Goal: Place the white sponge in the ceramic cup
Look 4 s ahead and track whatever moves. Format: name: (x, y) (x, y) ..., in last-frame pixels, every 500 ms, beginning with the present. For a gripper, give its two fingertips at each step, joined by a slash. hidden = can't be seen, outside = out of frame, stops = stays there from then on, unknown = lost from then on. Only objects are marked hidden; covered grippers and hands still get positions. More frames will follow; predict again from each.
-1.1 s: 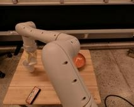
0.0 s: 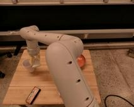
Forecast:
white sponge: (36, 63) (36, 62) (36, 62) (34, 61) (31, 59) (29, 58) (28, 58) (29, 60) (29, 61)
robot's right gripper: (33, 65)/(38, 62) (33, 65)/(36, 63) (33, 64)/(36, 62) (30, 63)/(33, 61) (28, 61)/(31, 59) (26, 60)/(29, 58) (21, 63)/(30, 55) (20, 64)/(33, 54) (23, 65)/(35, 55)

